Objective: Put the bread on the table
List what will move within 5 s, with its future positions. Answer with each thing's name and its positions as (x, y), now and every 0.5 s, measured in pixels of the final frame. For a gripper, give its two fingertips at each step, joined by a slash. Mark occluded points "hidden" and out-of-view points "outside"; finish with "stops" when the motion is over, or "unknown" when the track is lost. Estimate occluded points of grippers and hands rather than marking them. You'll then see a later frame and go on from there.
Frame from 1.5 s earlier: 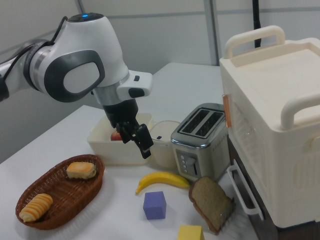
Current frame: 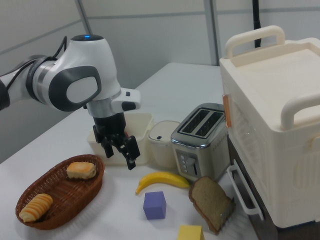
striped bread roll: (36, 208) (36, 208) (36, 208) (36, 208) (36, 208) (36, 208) (36, 208) (36, 208) (36, 208) (35, 208) (42, 203)
gripper: (132, 168)/(112, 157) (108, 163)/(91, 155) (74, 170)/(57, 166) (68, 185)/(50, 182) (54, 193)/(35, 192) (50, 203)/(31, 202) (43, 202)/(24, 202) (36, 203)/(16, 203) (39, 209)/(20, 209) (36, 211)/(26, 211) (36, 209)/(33, 209)

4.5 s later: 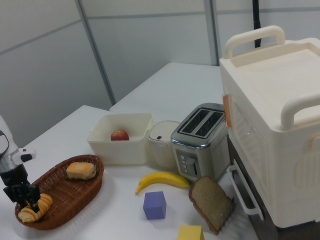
striped bread roll: (35, 208) (42, 202) (60, 190) (81, 174) (98, 166) (107, 167) (110, 193) (112, 215) (110, 214) (108, 212) (107, 211)
gripper: (36, 211)/(26, 211) (36, 209)/(34, 209) (53, 184)/(51, 184) (82, 168)/(80, 167) (98, 168)/(96, 167) (104, 169)/(102, 169) (108, 171)/(99, 168) (119, 170)/(104, 163) (154, 160)/(138, 150) (156, 154)/(138, 140) (156, 158)/(137, 144)

